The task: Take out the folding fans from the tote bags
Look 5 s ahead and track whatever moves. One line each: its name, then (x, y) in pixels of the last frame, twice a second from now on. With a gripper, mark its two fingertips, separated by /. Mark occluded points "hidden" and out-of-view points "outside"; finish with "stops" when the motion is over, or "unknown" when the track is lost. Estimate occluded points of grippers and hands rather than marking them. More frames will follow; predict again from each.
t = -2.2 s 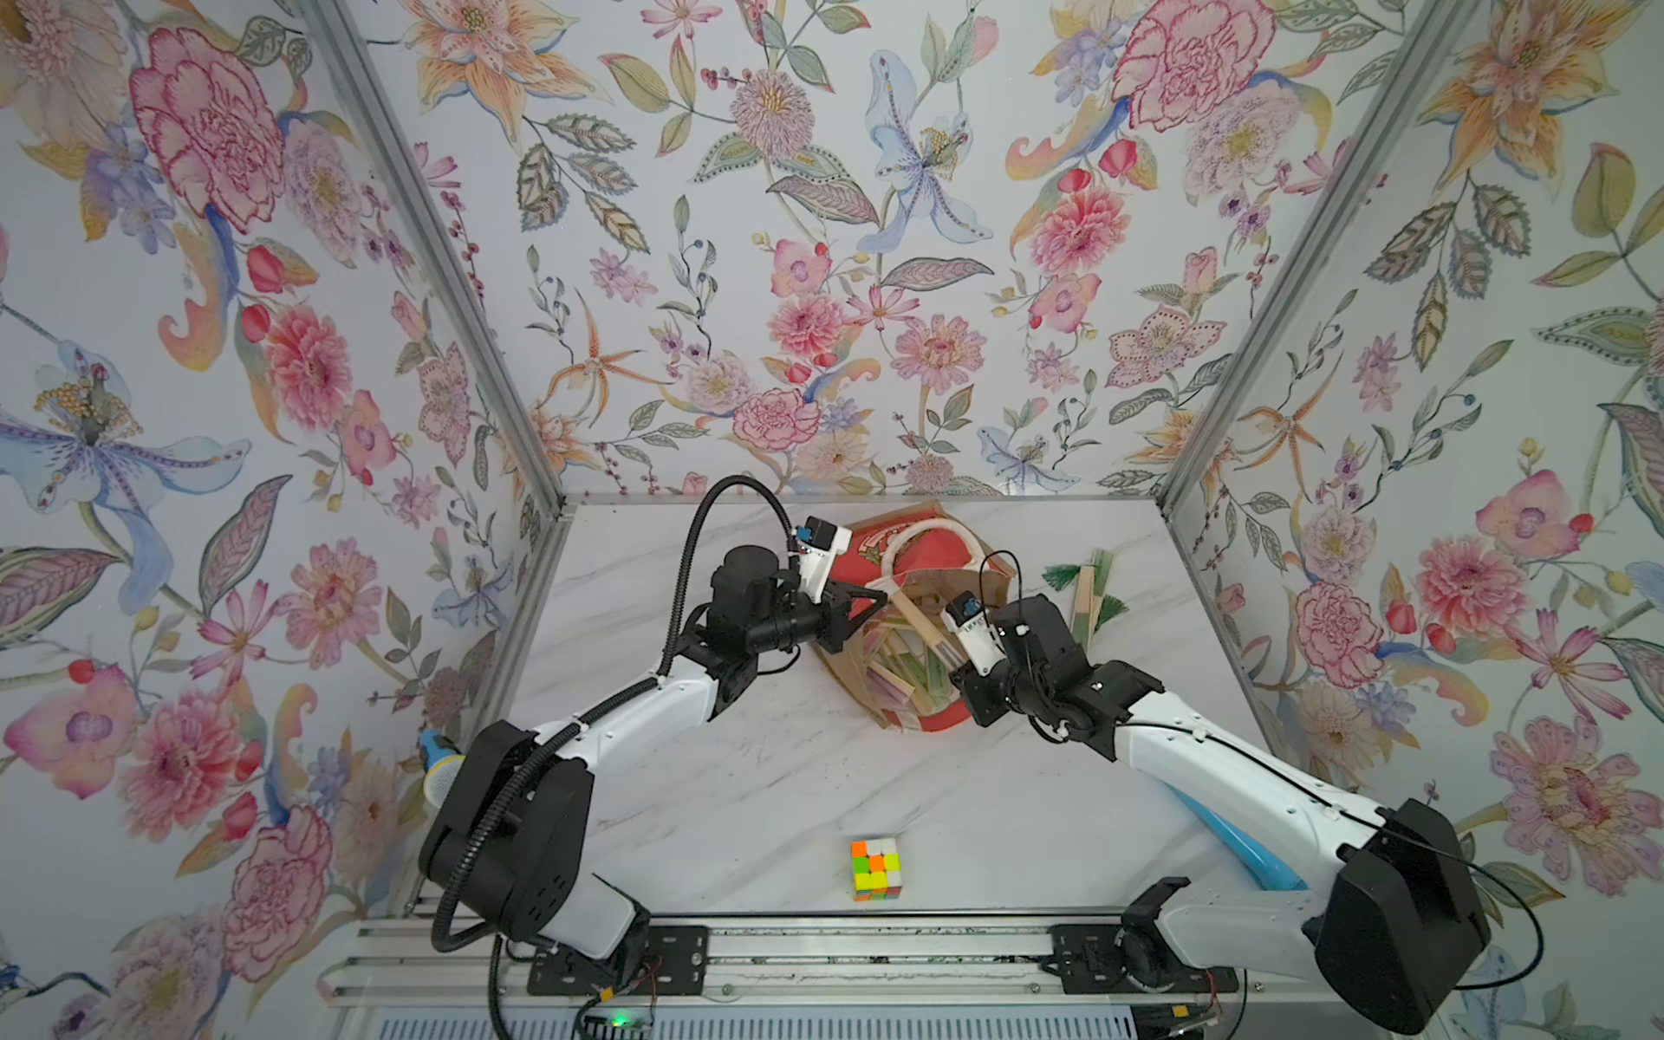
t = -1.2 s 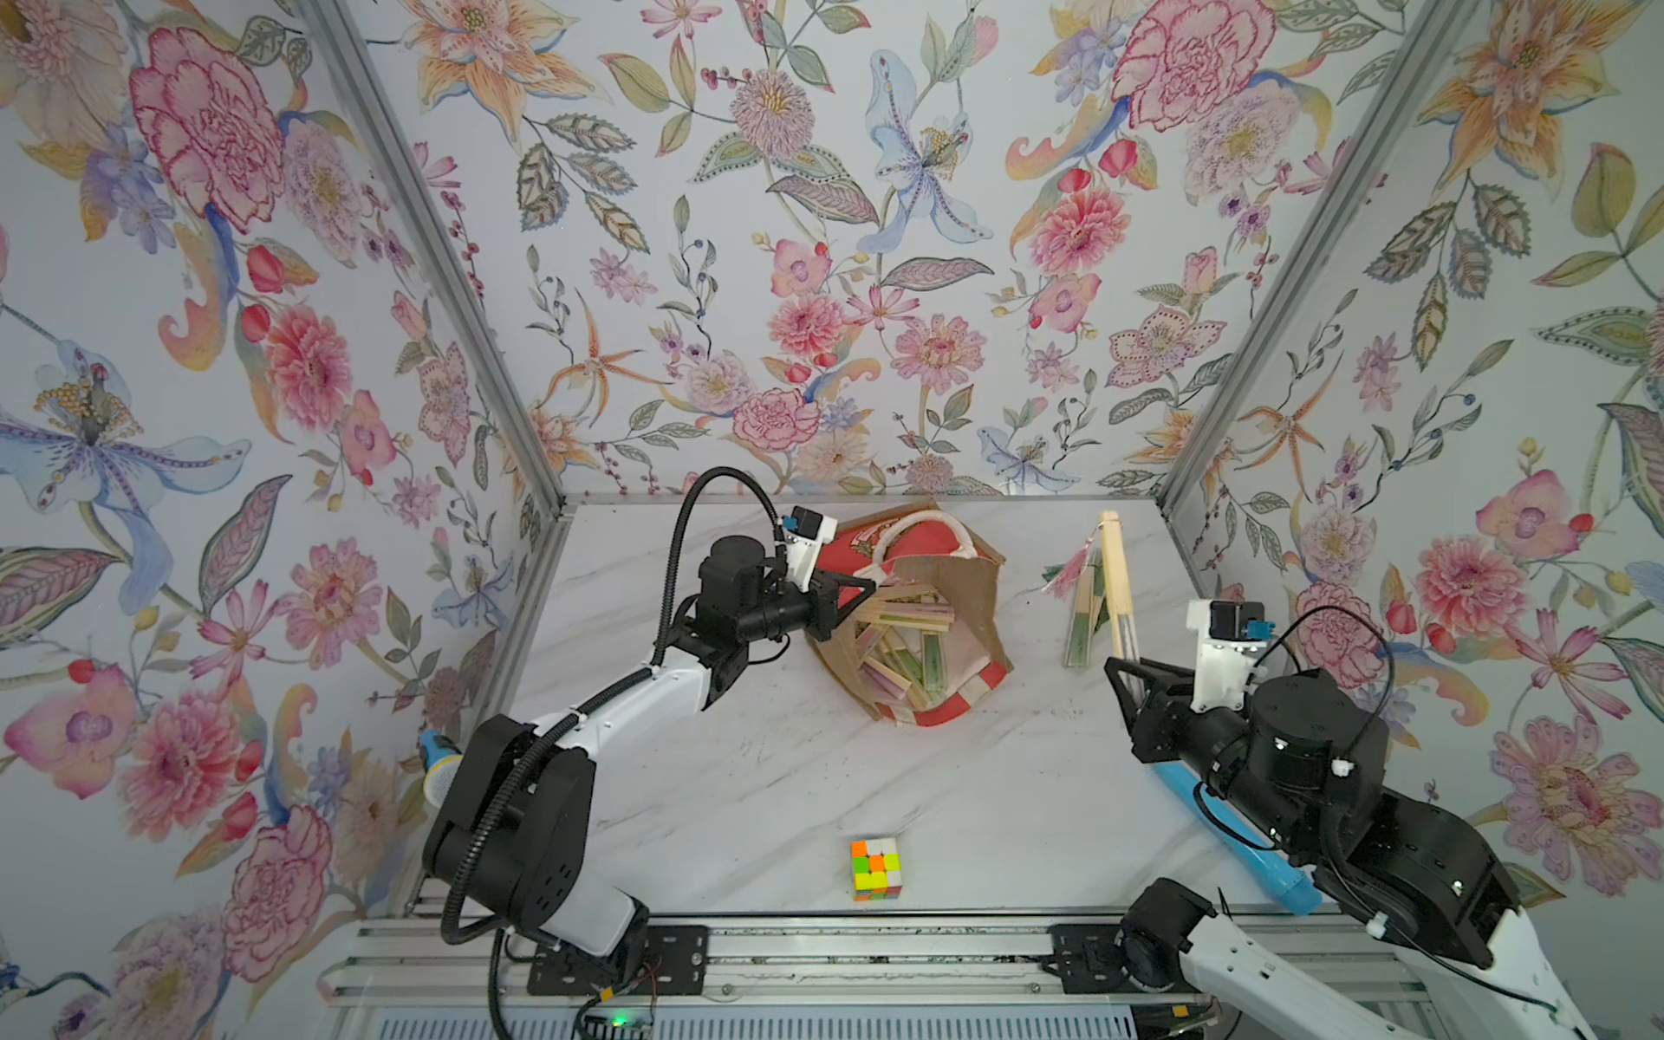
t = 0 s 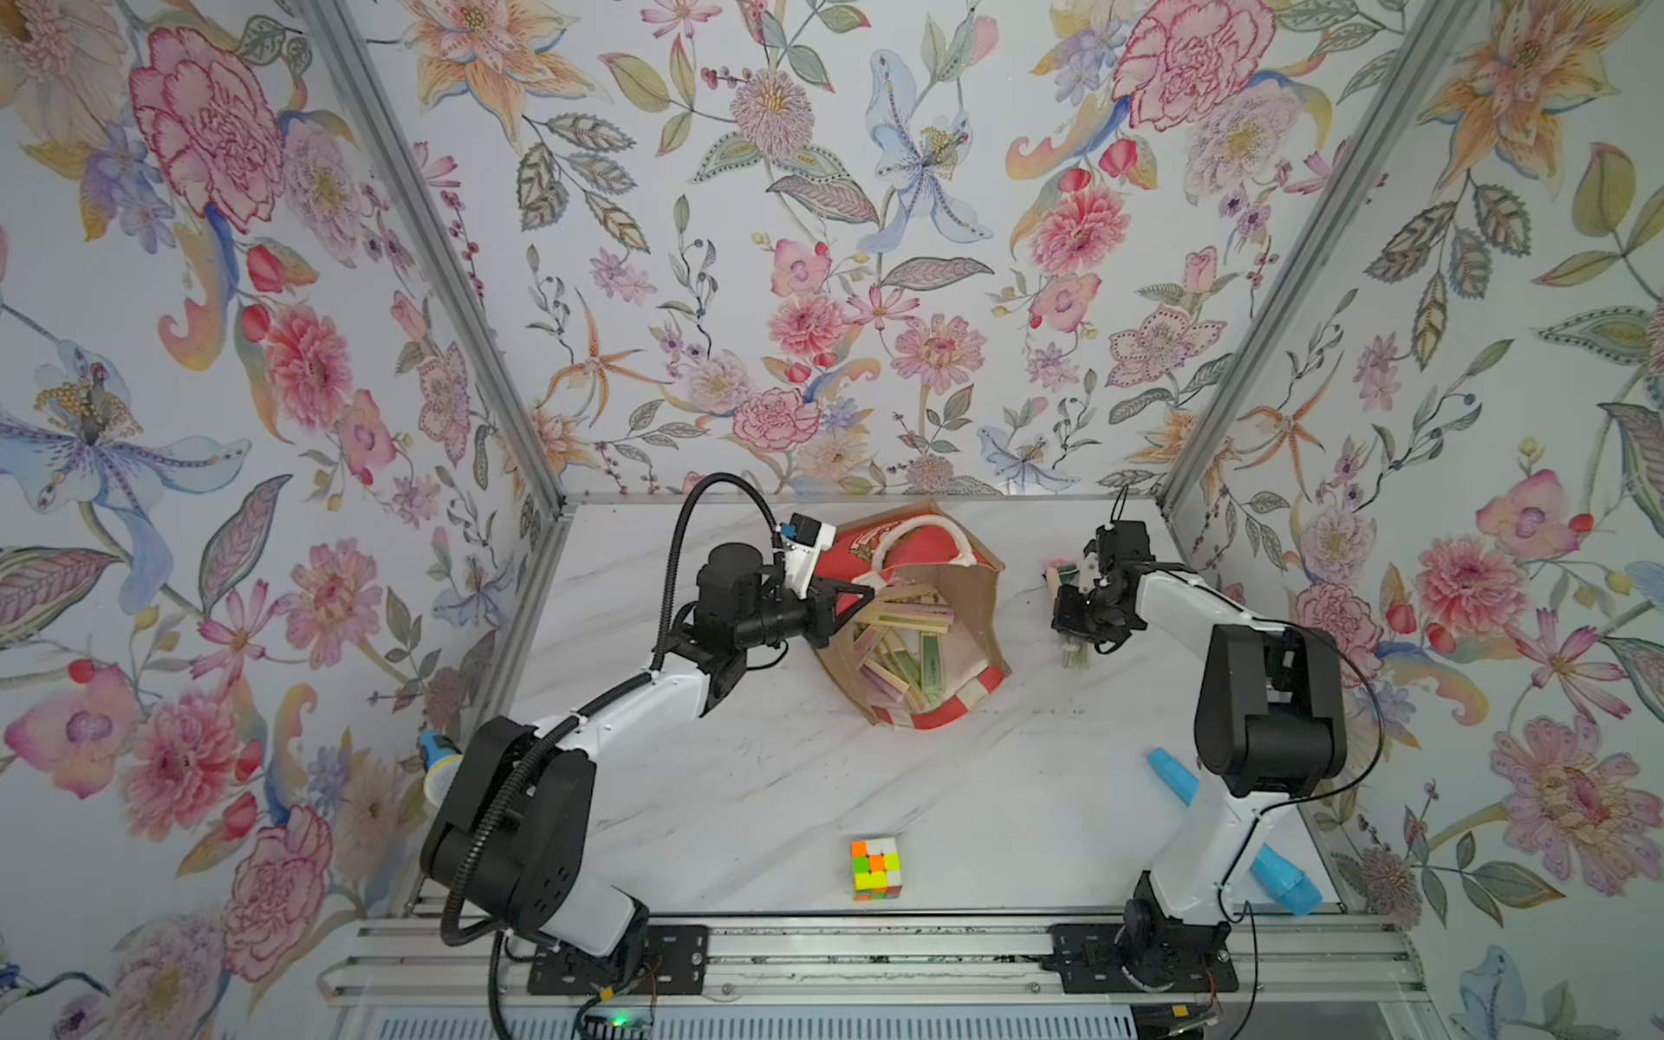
robot's right gripper: (1054, 625)/(1067, 629) (1045, 623)/(1066, 631) (1053, 591)/(1087, 603) (1005, 626)/(1037, 622) (932, 682)/(965, 667) (923, 674)/(962, 675) (906, 648)/(946, 654) (921, 664)/(960, 674) (916, 677)/(950, 685) (924, 682)/(950, 689) (943, 684)/(960, 689)

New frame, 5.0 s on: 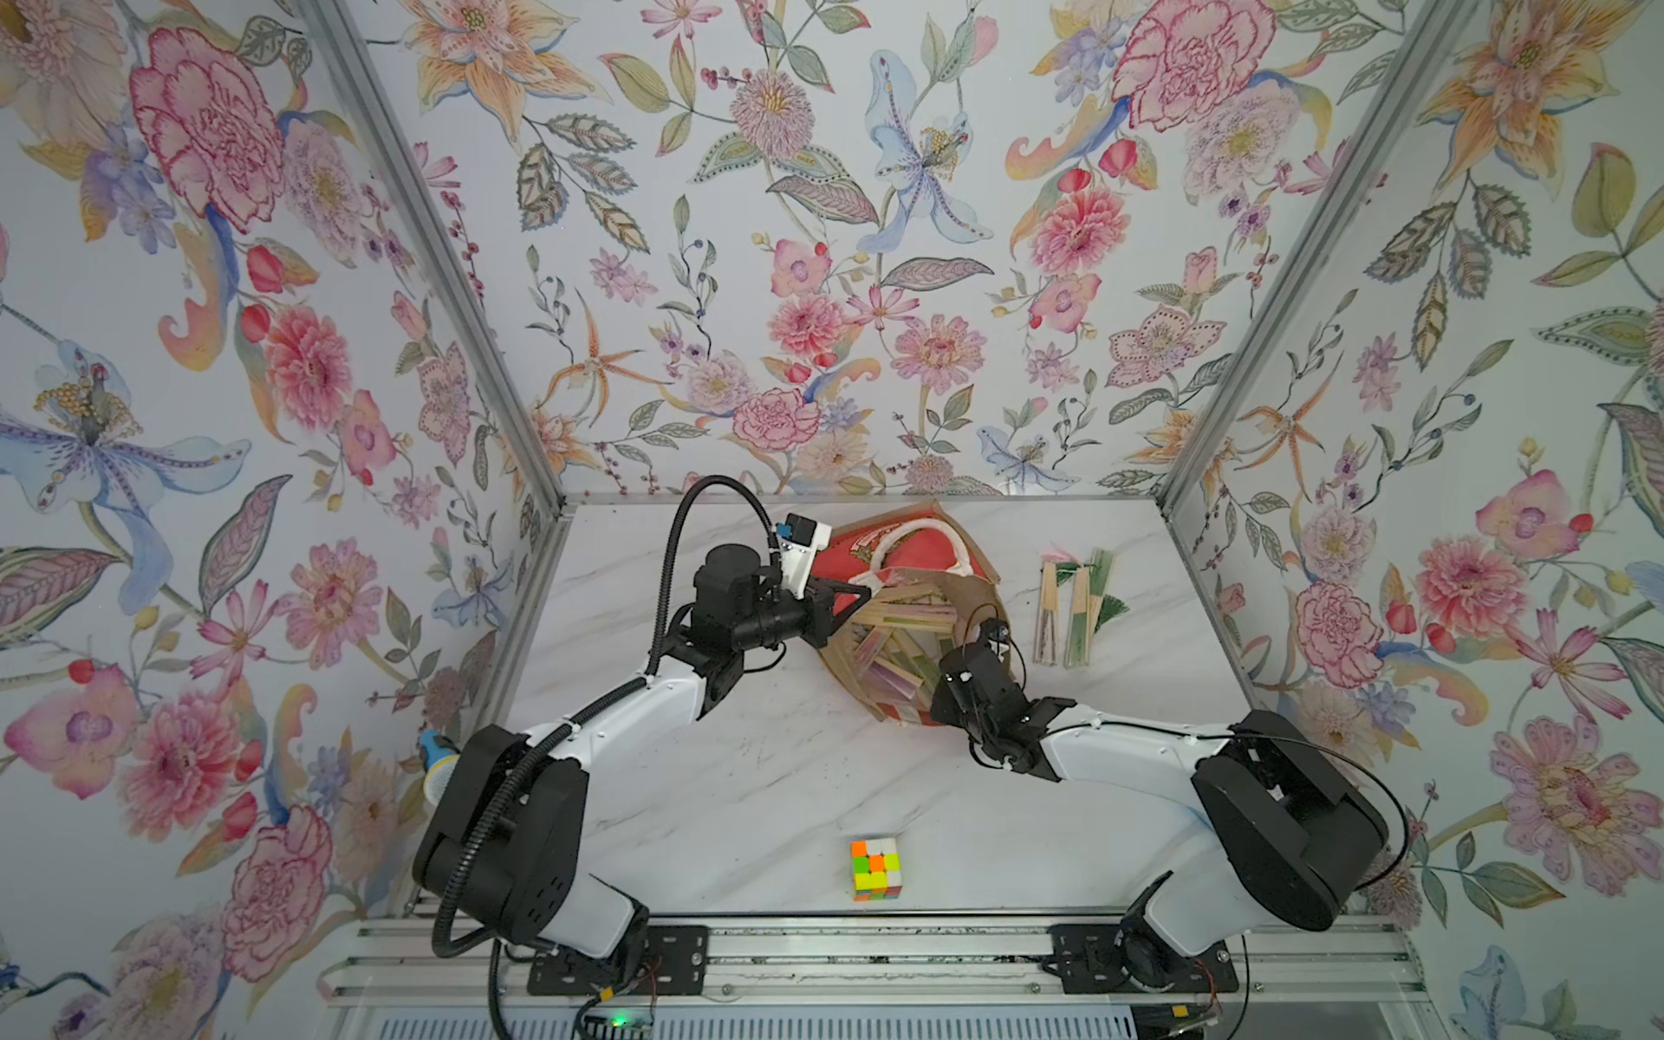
green bamboo folding fan: (920, 663) (922, 664) (924, 666) (929, 669) (936, 676) (958, 694) (990, 695) (1012, 672) (1075, 635) (1132, 590) (1159, 562)
robot's right gripper: (943, 684)/(960, 689) (951, 682)/(960, 684) (953, 680)/(960, 682) (966, 677)/(972, 679) (970, 697)/(975, 698) (1001, 728)/(1004, 729) (1035, 740)/(1037, 740) (1054, 713)/(1056, 713) (1108, 695)/(1110, 695) (1170, 643)/(1174, 643) (1183, 598)/(1188, 599)

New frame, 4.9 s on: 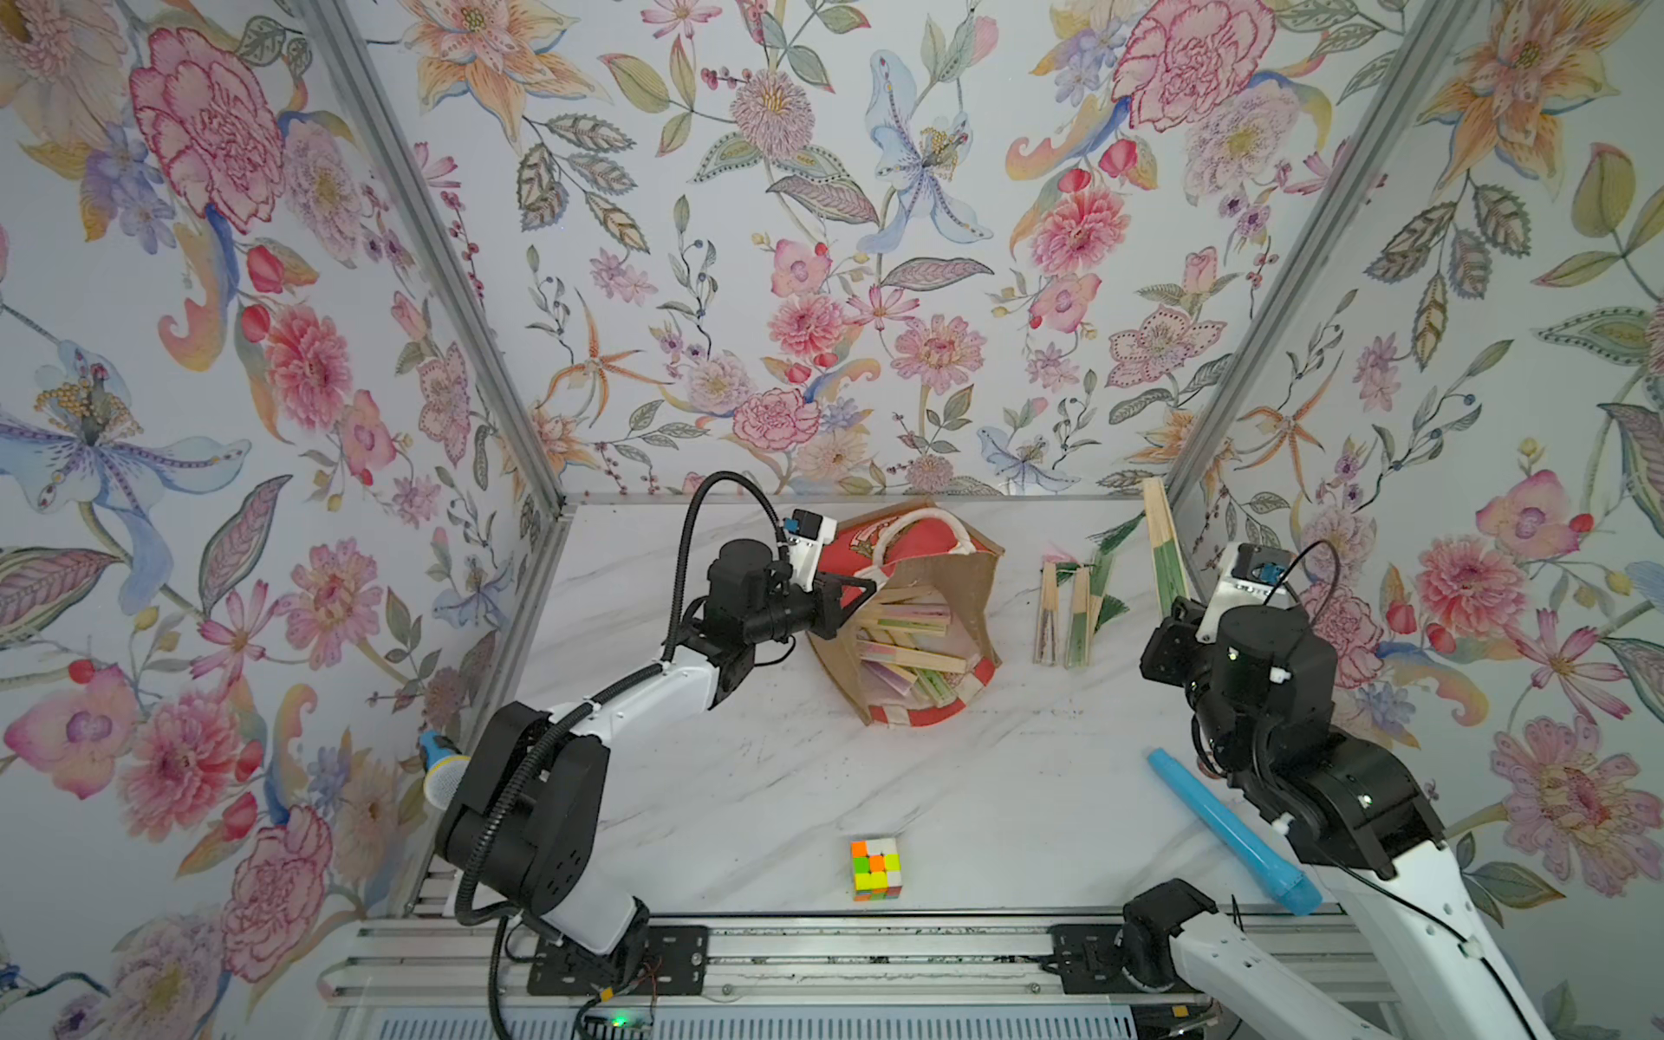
green bamboo folding fan: (1167, 554) (1112, 583) (1057, 603) (1038, 615) stops
robot's right gripper: (1176, 601)/(1180, 602) (1117, 602)/(1120, 603) (1075, 627)/(1077, 629) (1055, 635)/(1080, 645) (1018, 620)/(1047, 615) (936, 699)/(962, 670) (919, 689)/(937, 657) (920, 684)/(936, 653) (921, 679)/(931, 659) (917, 685)/(923, 671) (913, 692)/(919, 680)

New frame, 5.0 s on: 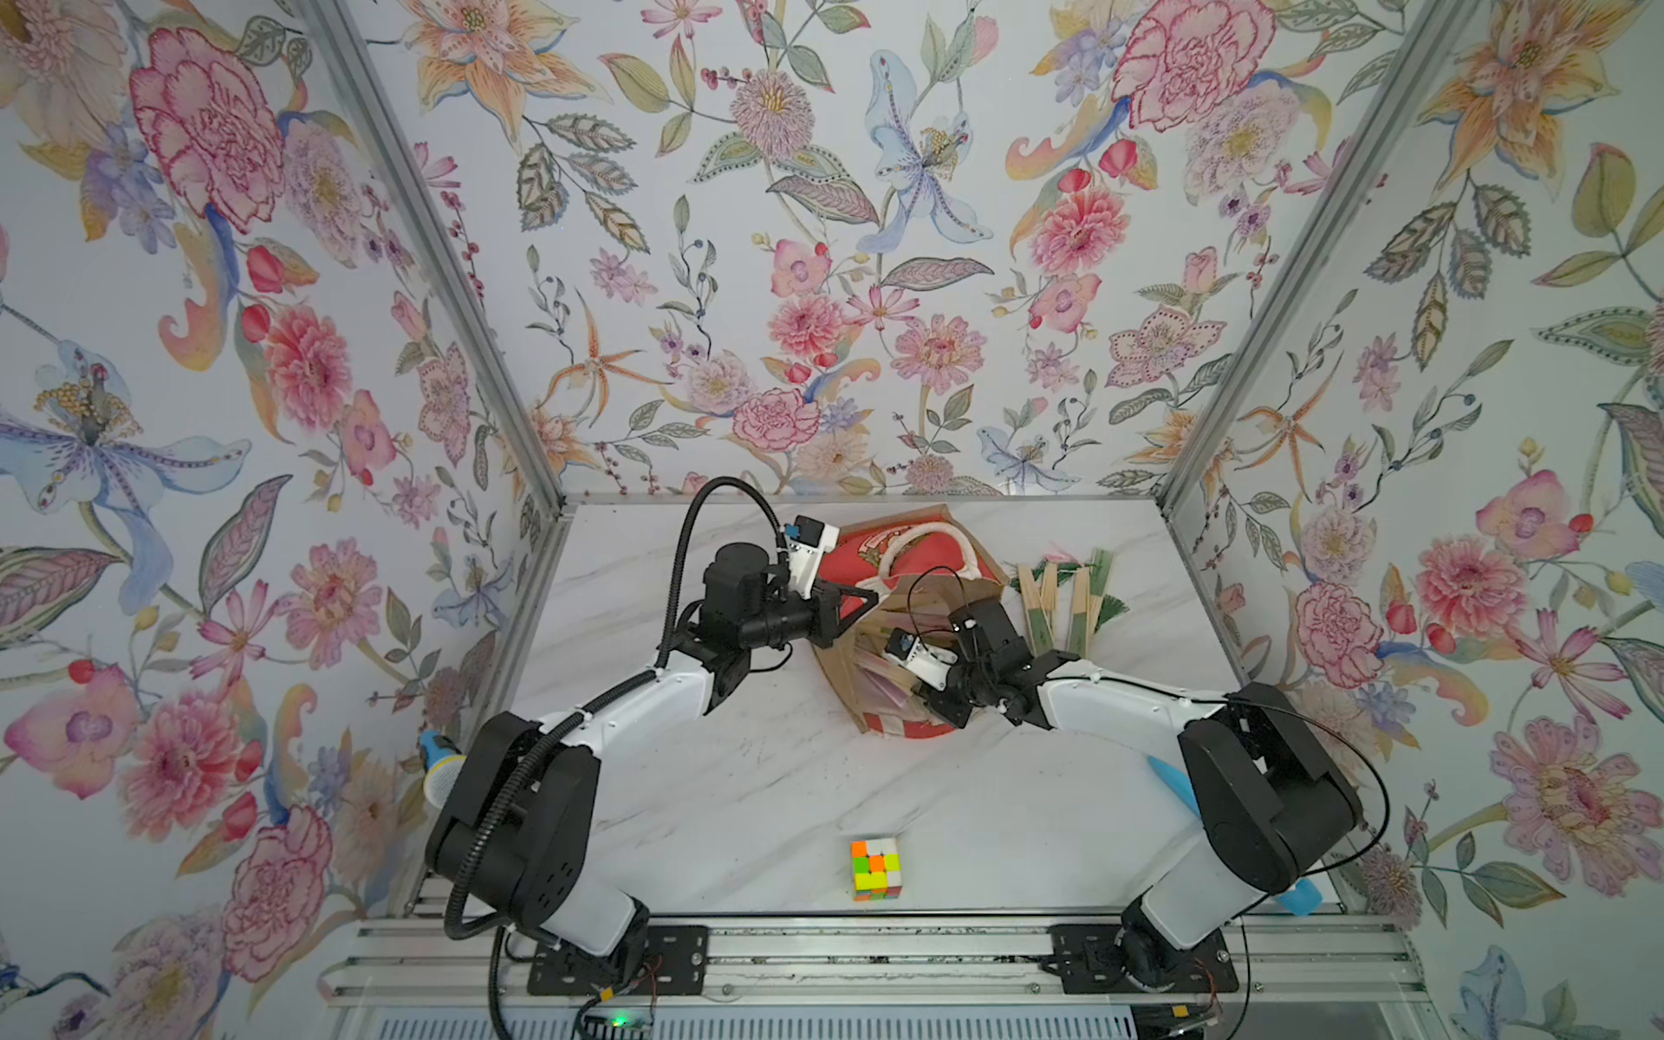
pink bamboo folding fan with pink tassel: (913, 668) (907, 673) (905, 673) (905, 673) (905, 673) (905, 672) (906, 669) (907, 667) (924, 687) (959, 702) (1020, 639)
robot's right gripper: (913, 692)/(919, 680) (911, 703)/(921, 682) (914, 693)/(931, 664) (905, 695)/(923, 665) (909, 693)/(920, 674) (911, 690)/(918, 678) (914, 693)/(921, 682) (921, 683)/(929, 674) (945, 722)/(955, 715) (982, 765)/(992, 760) (1031, 708)/(1041, 705)

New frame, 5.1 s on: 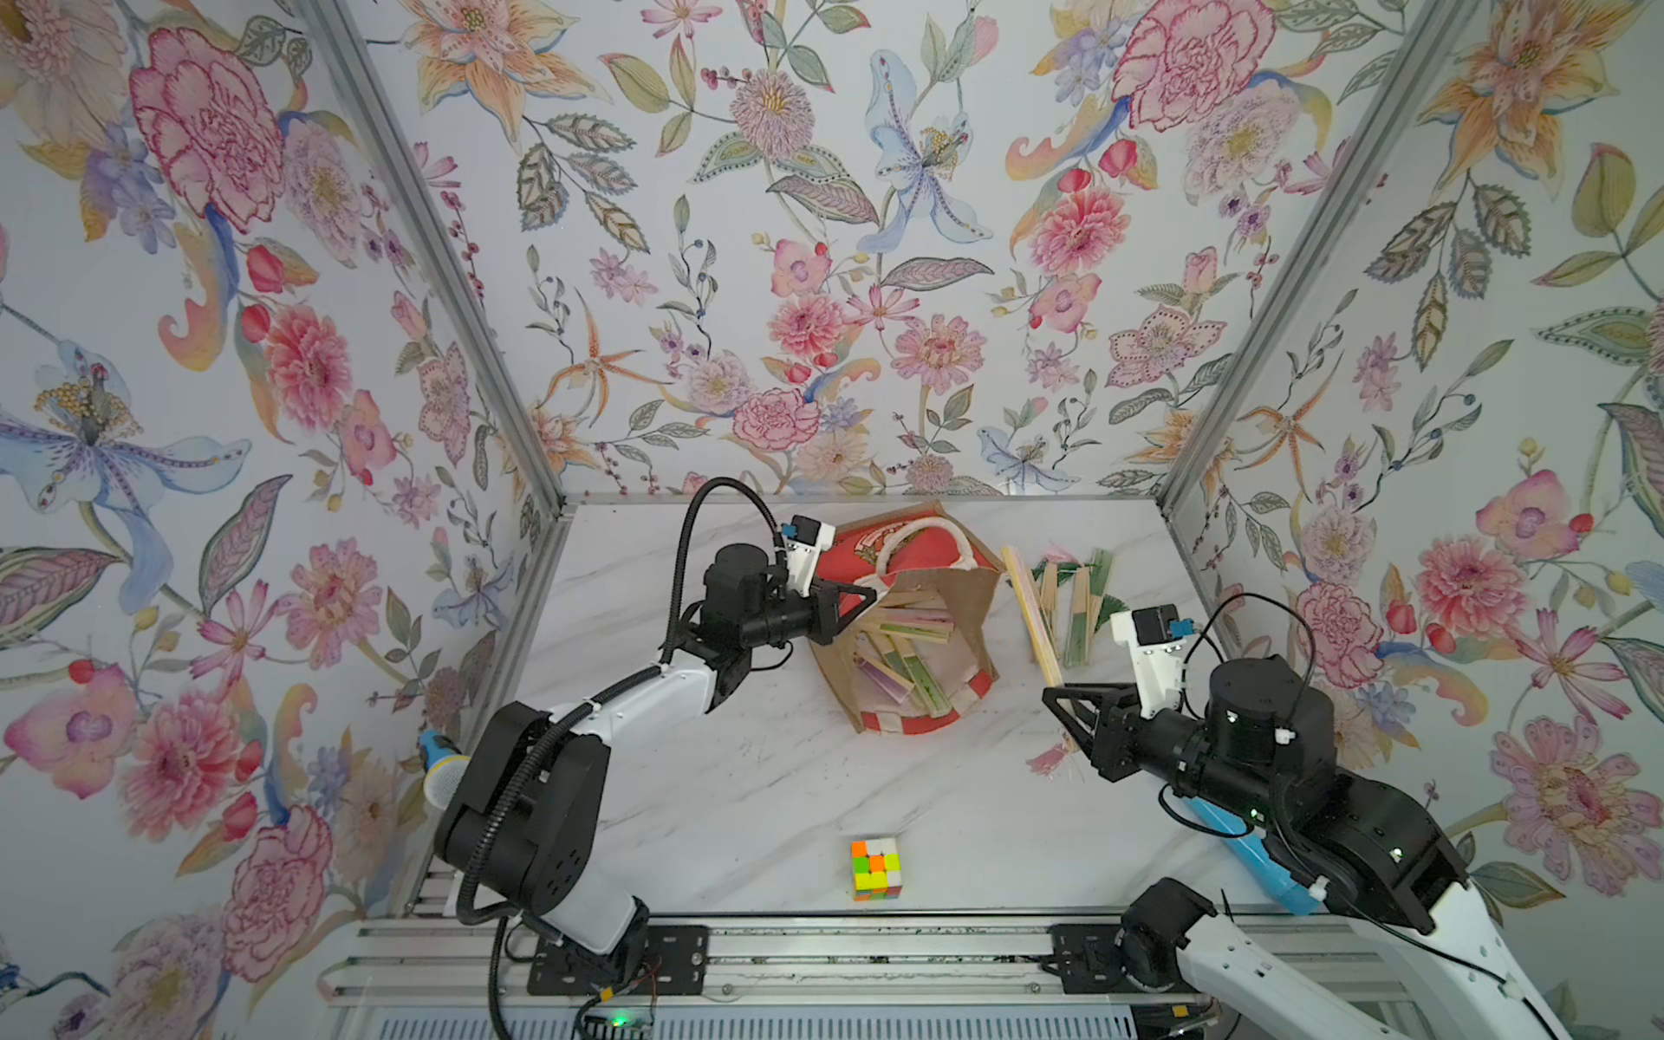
pink bamboo folding fan with pink tassel: (1032, 627) (1084, 565) (1081, 573) (1060, 603) stops
robot's right gripper: (1045, 691)/(1056, 688) (1090, 603)/(1103, 606) (1074, 604)/(1085, 607) (1054, 623)/(1073, 629) (1050, 597)/(1082, 604) (988, 656)/(1019, 642) (911, 690)/(942, 668) (872, 674)/(902, 651) (853, 684)/(877, 663) (845, 674)/(864, 657) (851, 676)/(856, 671)

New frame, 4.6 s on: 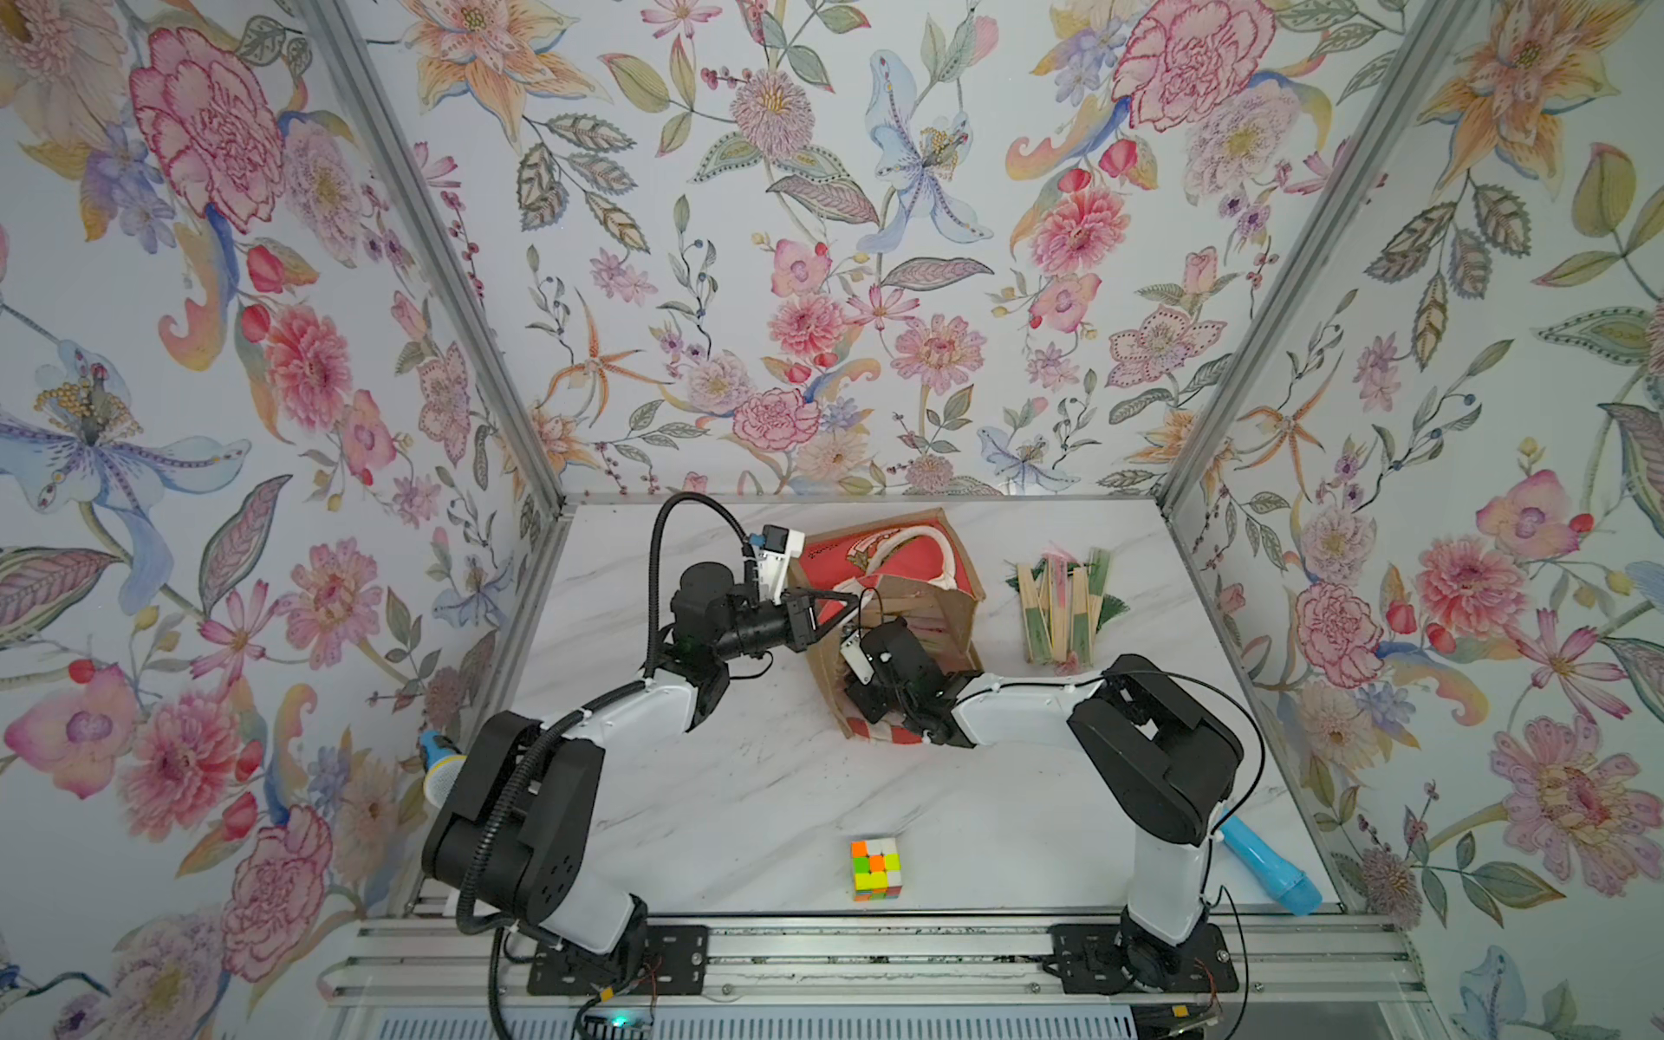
mauve bamboo folding fan: hidden hidden (876, 681) (882, 679) (900, 696) (977, 701) (1070, 646) (1103, 604) (1076, 620) stops
robot's right gripper: (848, 675)/(862, 661) (852, 675)/(856, 672) (857, 673)/(860, 669) (865, 677)/(868, 673) (904, 715)/(907, 712) (985, 735)/(988, 732) (1080, 643)/(1085, 643) (1103, 608)/(1107, 609) (1073, 623)/(1084, 628) (1064, 607)/(1091, 617) (1015, 625)/(1045, 621)

